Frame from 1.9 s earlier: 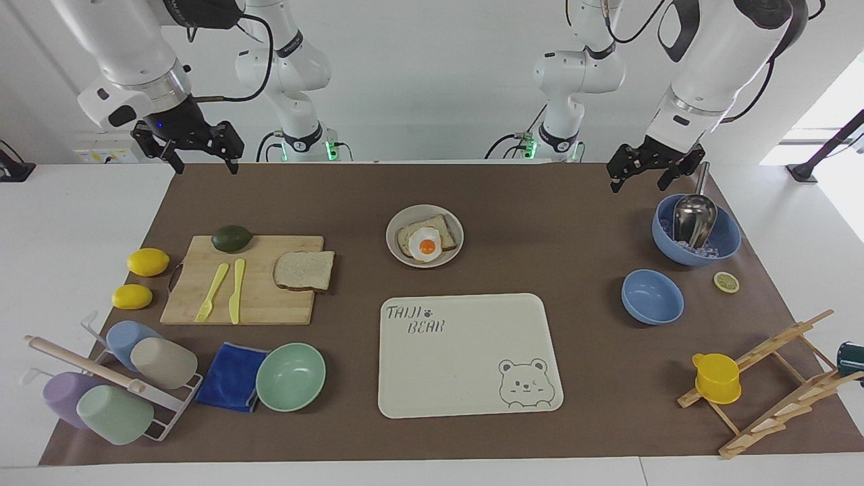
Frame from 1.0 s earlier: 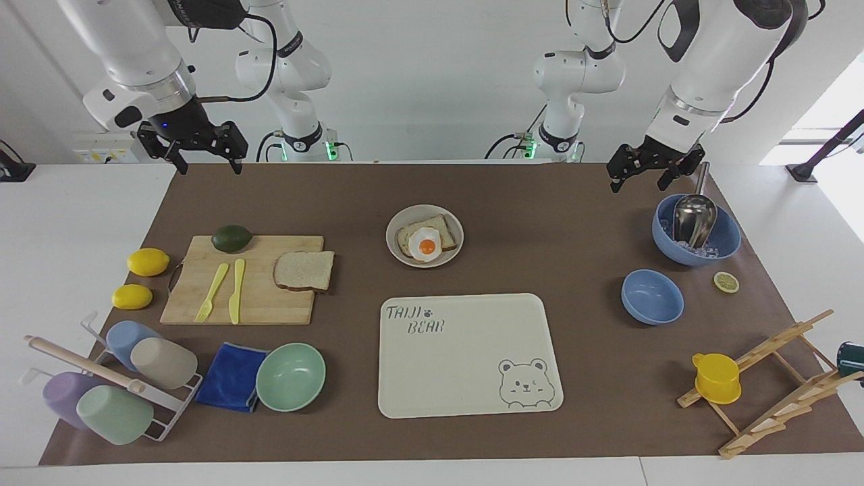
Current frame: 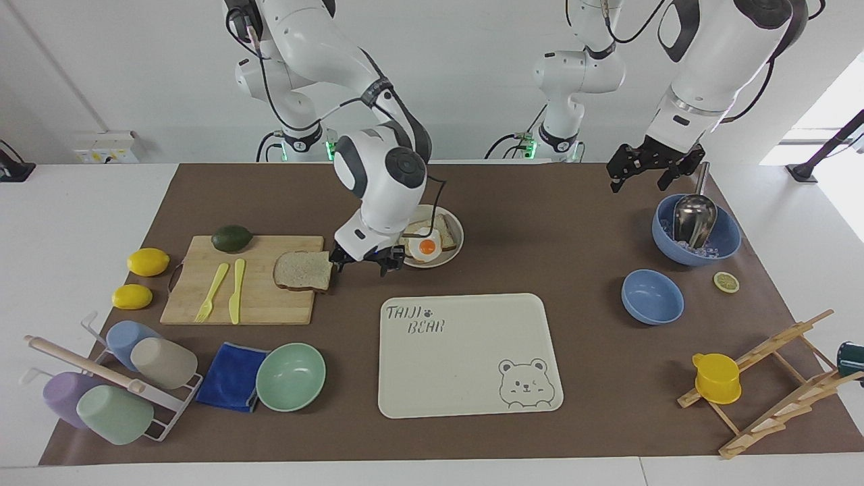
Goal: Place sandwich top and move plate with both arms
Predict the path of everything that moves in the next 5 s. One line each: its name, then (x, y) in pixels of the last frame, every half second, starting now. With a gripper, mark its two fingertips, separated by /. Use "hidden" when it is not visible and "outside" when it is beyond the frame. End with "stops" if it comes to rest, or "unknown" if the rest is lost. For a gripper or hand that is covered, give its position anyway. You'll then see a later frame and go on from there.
plain bread slice: (304, 270) (304, 270) (304, 270) (304, 270) (304, 270) (310, 268) (343, 255) (399, 238) (418, 239) (423, 238) (425, 235)
robot's right gripper: (338, 267)/(378, 272) (329, 285)/(365, 290) (322, 272)/(356, 278) (313, 272)/(345, 277) (313, 269)/(338, 273) (323, 267)/(332, 268) (354, 249)/(357, 249) (416, 225)/(419, 225) (436, 227)/(438, 227) (441, 229)/(443, 229) (442, 225)/(454, 224)

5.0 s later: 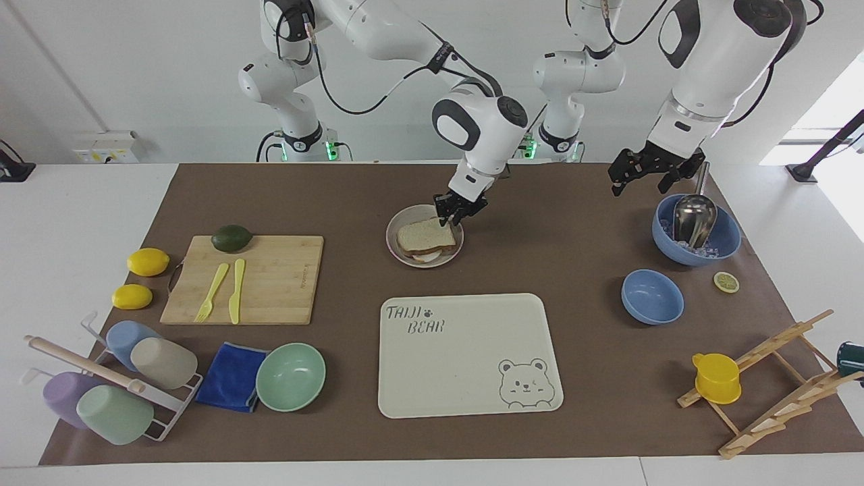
robot's left gripper: (620, 192)/(662, 189) (614, 195)/(656, 192) (564, 208)/(604, 206) (505, 216)/(541, 216) (463, 221)/(496, 220) (454, 229)/(483, 227) (454, 233)/(477, 232) (451, 236)/(469, 235) (456, 237)/(464, 236) (457, 235)/(458, 235) (462, 240)/(463, 240)
robot's right gripper: (443, 224)/(452, 224) (409, 230)/(446, 229) (307, 220)/(353, 220) (221, 205)/(270, 205) (201, 188)/(251, 186) (195, 181)/(245, 179) (203, 173)/(252, 171) stops

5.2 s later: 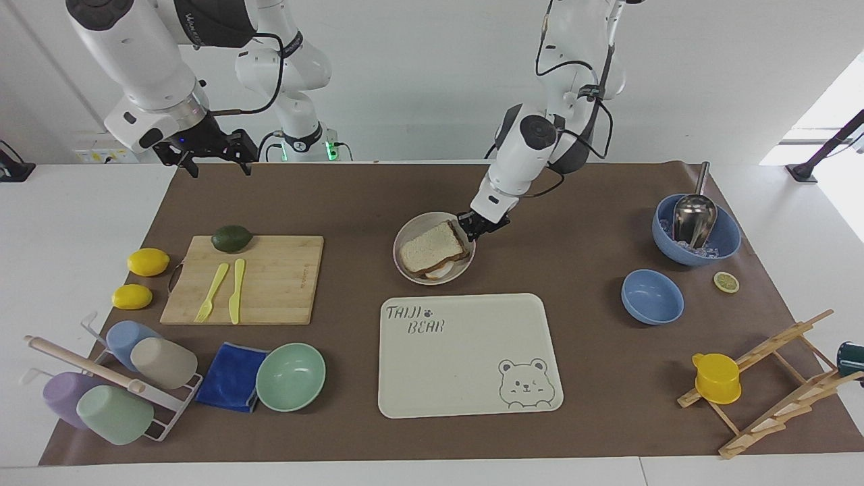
plain bread slice: (432, 248) (454, 270) (478, 339) (473, 360) stops
round white plate: (433, 248) (458, 268) (479, 337) (475, 358) stops
sandwich base bread slice: (436, 250) (460, 270) (481, 338) (476, 358) stops
fried egg: (436, 261) (461, 282) (484, 352) (479, 373) stops
robot's left gripper: (467, 241)/(469, 241) (500, 259)/(502, 259) (521, 326)/(523, 325) (513, 341)/(514, 341) (508, 339)/(512, 337) (514, 341)/(543, 334) (580, 301)/(616, 292) (613, 253)/(654, 244) (620, 181)/(662, 176) (614, 184)/(656, 181) (613, 185)/(655, 181)

